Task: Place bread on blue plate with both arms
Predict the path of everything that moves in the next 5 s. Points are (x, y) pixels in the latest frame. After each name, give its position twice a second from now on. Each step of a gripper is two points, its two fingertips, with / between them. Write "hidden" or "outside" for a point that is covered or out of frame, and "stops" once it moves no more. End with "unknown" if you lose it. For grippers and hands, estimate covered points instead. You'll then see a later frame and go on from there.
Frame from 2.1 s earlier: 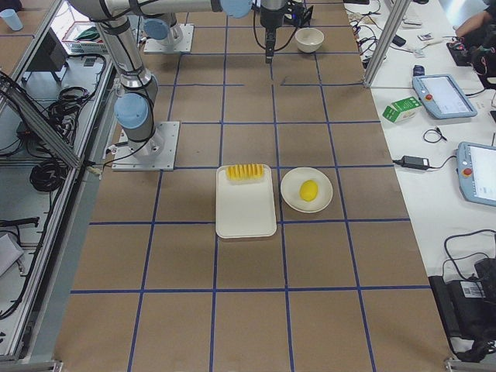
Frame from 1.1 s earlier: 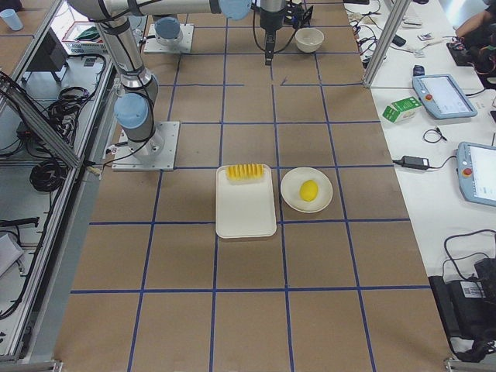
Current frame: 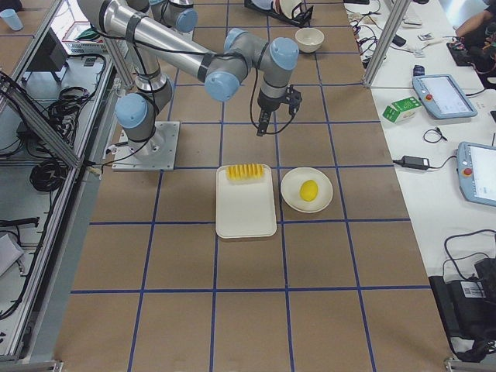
ridged yellow bread: (245, 171) (245, 171) (245, 171) (245, 171) (245, 171) (246, 171) (247, 171) (249, 171) (254, 166) (260, 158) (259, 152)
right gripper: (260, 136)/(261, 132) (258, 151)/(260, 146) (256, 166)/(258, 160) (255, 175)/(257, 169) (253, 178)/(255, 171) (253, 177)/(255, 170) (253, 175)/(255, 169) (253, 173)/(255, 168) (258, 168)/(260, 162) (265, 160)/(266, 155) (264, 153)/(266, 148)

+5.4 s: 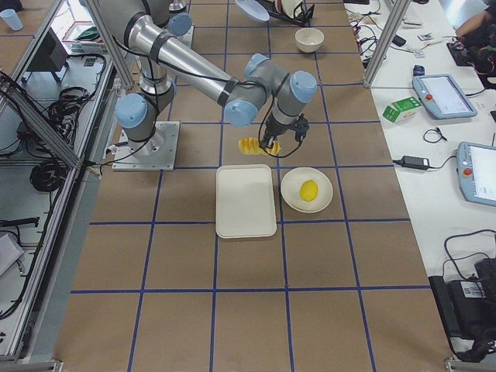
ridged yellow bread: (259, 146) (258, 144) (259, 144) (261, 135) (262, 114) (258, 88) (257, 74) stops
blue plate: (252, 9) (260, 41) (262, 56) (262, 69) (261, 76) stops
right gripper: (263, 148)/(265, 143) (263, 146)/(264, 141) (263, 145)/(264, 141) (265, 136)/(267, 132) (266, 115)/(268, 111) (262, 89)/(263, 85) (260, 75)/(261, 71) (261, 76)/(262, 72) (262, 78)/(262, 73) (263, 78)/(264, 74) (270, 72)/(270, 68)
left gripper: outside (255, 34)/(254, 36) (256, 45)/(255, 47) (258, 56)/(257, 59) (259, 64)/(258, 66) outside outside outside outside outside outside

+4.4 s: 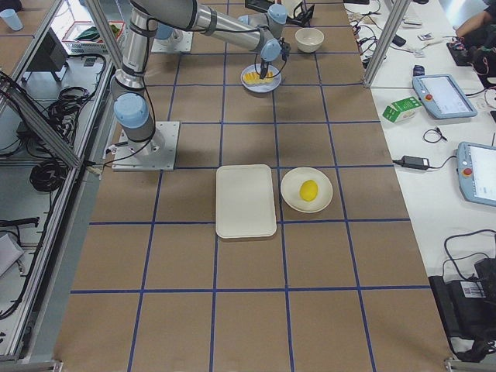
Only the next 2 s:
right gripper: (262, 79)/(263, 74) (269, 73)/(269, 69) (270, 70)/(270, 66) (267, 69)/(268, 65) (265, 67)/(266, 64)

